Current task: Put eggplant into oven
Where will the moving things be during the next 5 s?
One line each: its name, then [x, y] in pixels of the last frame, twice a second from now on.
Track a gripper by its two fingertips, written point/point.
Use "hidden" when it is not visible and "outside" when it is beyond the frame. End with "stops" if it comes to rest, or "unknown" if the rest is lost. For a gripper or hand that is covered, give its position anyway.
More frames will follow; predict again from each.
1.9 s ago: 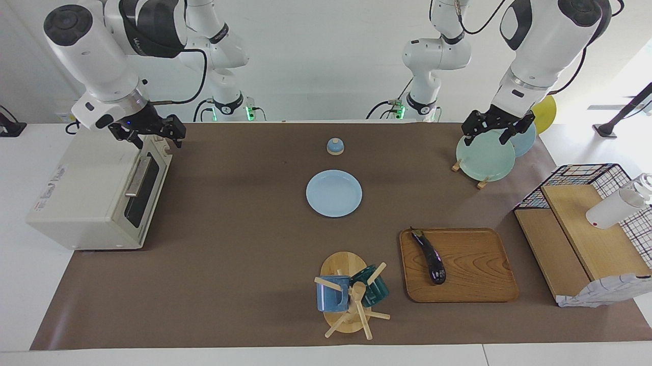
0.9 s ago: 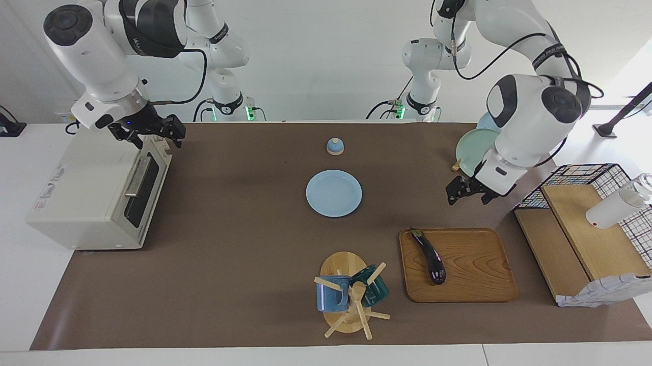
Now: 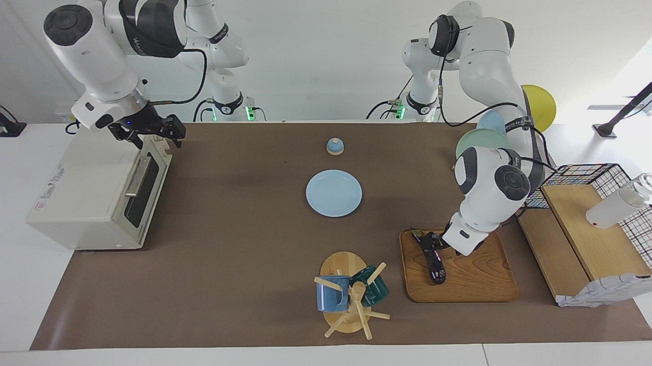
dark purple eggplant: [432, 258] [432, 258] [432, 258] [431, 258] [437, 235] [391, 211] [346, 189] [335, 190] stops
robot's left gripper: [429, 255]/[458, 254] [426, 260]/[454, 259] [423, 261]/[450, 261] [427, 263]/[439, 263] [433, 239]/[444, 239] [376, 193]/[387, 192] [342, 193]/[353, 193] [330, 195]/[340, 195] [330, 196]/[340, 196] [326, 193]/[352, 193] [369, 196]/[397, 195]
robot's right gripper: [142, 146]/[178, 145] [142, 146]/[178, 145] [142, 146]/[178, 145] [142, 146]/[178, 145] [142, 146]/[178, 145] [142, 146]/[178, 145] [151, 159]/[171, 158] [161, 166]/[162, 166] [149, 164]/[150, 164] [144, 166]/[144, 166] [141, 166]/[142, 166]

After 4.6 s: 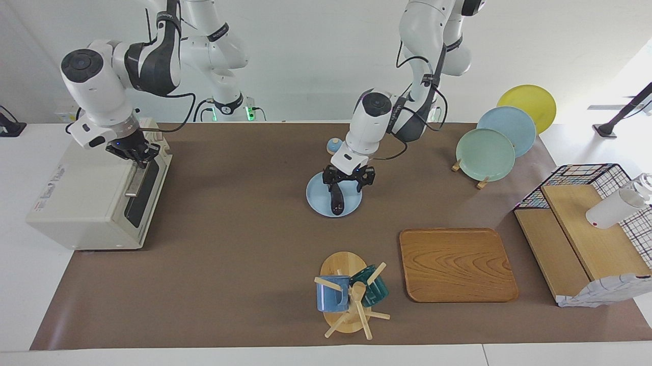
oven door with glass window: [145, 191] [145, 191] [146, 191] [158, 194] [169, 201] [175, 205] stops
robot's left gripper: [330, 193]/[357, 193] [396, 196]/[425, 195] [449, 178]/[481, 178] [459, 151]/[493, 151] [468, 145]/[502, 144] stops
robot's right gripper: [143, 166]/[143, 166] [141, 166]/[141, 166] [142, 167]/[142, 167] [171, 174]/[171, 174] [200, 194]/[201, 194] [208, 203]/[208, 203] [213, 206]/[213, 206] [247, 204]/[257, 204] [287, 192]/[308, 191] [345, 197]/[364, 198] [360, 193]/[376, 193]

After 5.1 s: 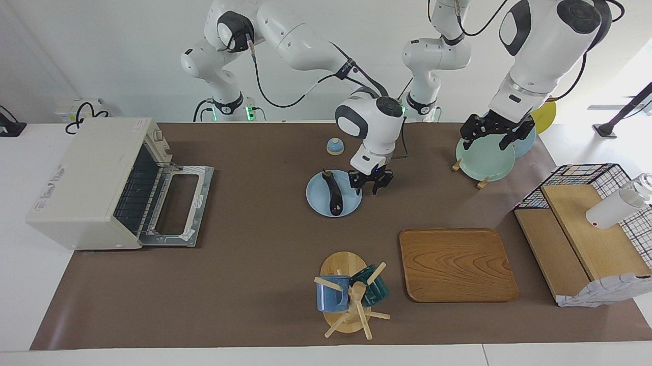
dark purple eggplant: [334, 193] [334, 193] [327, 191] [285, 190] [217, 192] [164, 187] [138, 185] [133, 183] [139, 183] [145, 184] [145, 184]
light blue plate: [334, 193] [334, 193] [327, 191] [286, 190] [219, 192] [166, 186] [140, 185] [136, 183] [141, 184] [146, 185] [147, 185]
robot's right gripper: [358, 194]/[373, 194] [354, 193]/[365, 194] [352, 190]/[352, 190] [315, 191]/[316, 191] [250, 194]/[250, 194] [194, 183]/[195, 183] [163, 183]/[164, 184] [166, 184]/[167, 184] [168, 185]/[176, 186] [176, 181]/[182, 182] [212, 200]/[212, 200]

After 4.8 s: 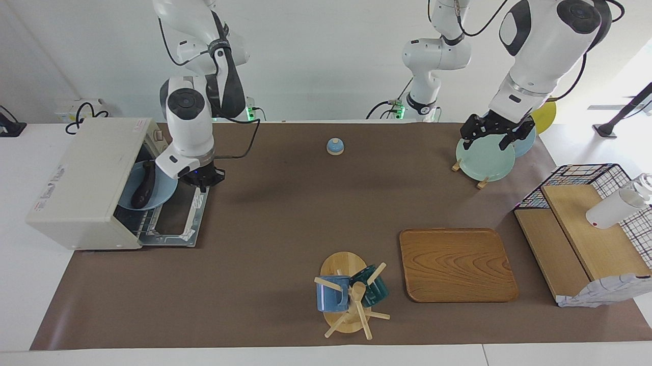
light blue plate: [147, 185] [147, 185] [147, 185] [145, 185] [136, 182] [125, 182] stops
oven door with glass window: [176, 205] [176, 205] [176, 205] [176, 205] [168, 199] [153, 192] [147, 191] stops
robot's right gripper: [202, 190]/[203, 190] [213, 205]/[213, 205] [211, 206]/[211, 206] [207, 205]/[207, 205] [194, 192]/[194, 192] [165, 179]/[166, 179] [144, 170]/[144, 170] [145, 153]/[145, 153] [155, 151]/[156, 151] [153, 149]/[180, 149] [139, 150]/[176, 150]

